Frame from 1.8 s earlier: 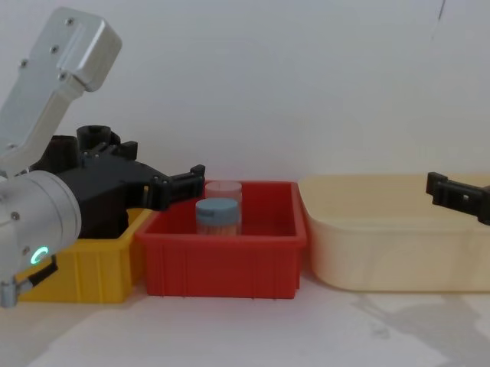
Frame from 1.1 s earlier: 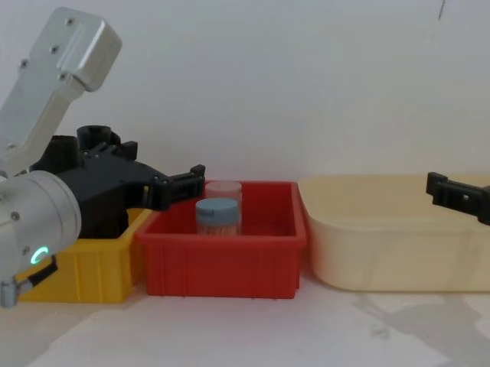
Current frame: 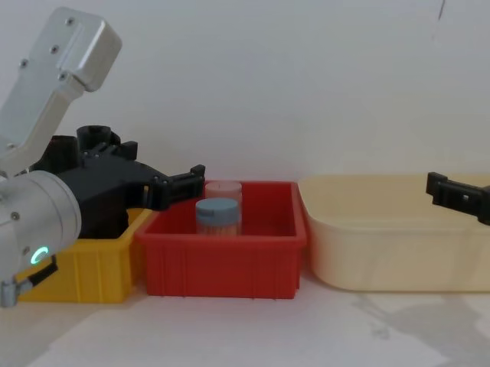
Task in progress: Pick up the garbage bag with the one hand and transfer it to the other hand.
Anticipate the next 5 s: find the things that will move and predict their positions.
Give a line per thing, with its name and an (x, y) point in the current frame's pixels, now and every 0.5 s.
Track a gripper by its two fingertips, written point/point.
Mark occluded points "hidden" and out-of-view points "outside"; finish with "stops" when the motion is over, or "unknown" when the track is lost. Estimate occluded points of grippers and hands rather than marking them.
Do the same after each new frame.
black garbage bag roll: (60, 210) (60, 210) (60, 210) (60, 210) (60, 210) (60, 210) (62, 201) (63, 193) (87, 106) (146, 44) (214, 51)
left gripper: (200, 181)/(132, 153) (156, 192)/(84, 164) (92, 200)/(17, 177) (68, 196)/(0, 174) (89, 190)/(23, 166) (96, 187)/(39, 163) (93, 177)/(46, 158) (90, 167)/(53, 153) (111, 76)/(74, 65) (167, 4)/(136, 2) (236, 12)/(210, 9)

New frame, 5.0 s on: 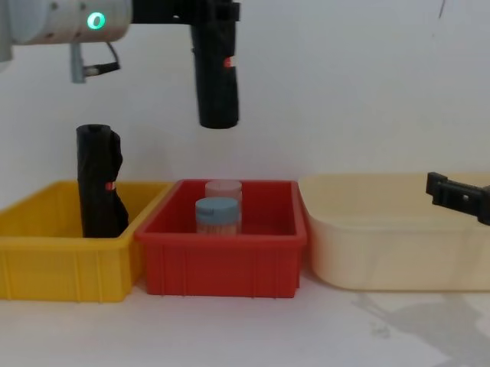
black garbage bag roll: (214, 51) (273, 58) (291, 62) (305, 64) (308, 65) (309, 65) (309, 65) (309, 65) (309, 65) (310, 64) (314, 64)
left gripper: (236, 12)/(210, 9) (296, 18)/(272, 16) (314, 22)/(291, 19) (329, 25)/(307, 22) (331, 25)/(309, 22) (332, 25)/(310, 22) (332, 25)/(310, 22) (332, 25)/(310, 22) (332, 25)/(310, 22) (332, 25)/(310, 22) (338, 25)/(301, 22)
right gripper: (431, 186)/(488, 174) (431, 186)/(488, 174) (399, 174)/(462, 163) (367, 162)/(432, 151) (334, 146)/(396, 135) (310, 132)/(372, 122) (290, 121)/(350, 112) (279, 115)/(336, 109) (282, 110)/(334, 105) (291, 108)/(325, 105) (296, 106)/(325, 104)

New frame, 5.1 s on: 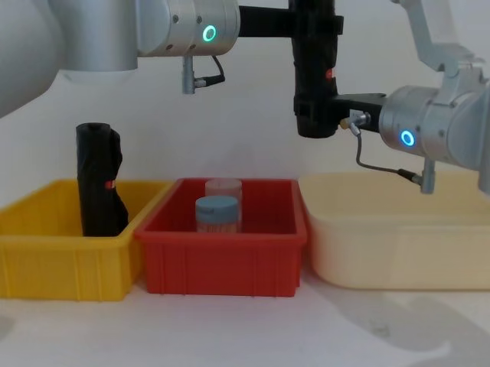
black garbage bag roll: (315, 63) (347, 67) (371, 123) (396, 179) (406, 201) stops
left gripper: (340, 25)/(299, 21) (334, 25)/(279, 21) (309, 29)/(256, 25) (284, 33)/(232, 28) (267, 37)/(215, 32) (262, 40)/(209, 35) (254, 42)/(201, 36) (227, 45)/(172, 39) (199, 48)/(144, 43) (177, 51)/(120, 46) (175, 51)/(118, 47)
right gripper: (296, 106)/(325, 103) (325, 106)/(354, 105) (351, 128)/(382, 127) (378, 151)/(409, 149) (388, 146)/(434, 144) (390, 94)/(444, 94) (356, 59)/(407, 60) (296, 93)/(347, 91) (237, 128)/(287, 121) (184, 160)/(233, 150) (162, 186)/(205, 173)

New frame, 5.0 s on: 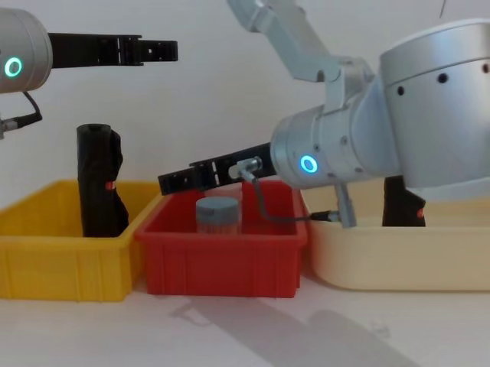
blue-lidded toothpick jar: (217, 238) (217, 238) (217, 238) (219, 237) (225, 232) (234, 214) (281, 166) (327, 119) (353, 112) (348, 167) (344, 222)
right gripper: (162, 186)/(205, 173) (158, 189)/(199, 176) (177, 198)/(215, 183) (191, 214)/(225, 199) (203, 220)/(227, 209) (214, 201)/(236, 191) (262, 152)/(286, 144) (309, 103)/(335, 98) (331, 79)/(362, 75) (315, 92)/(357, 89) (299, 105)/(352, 102)

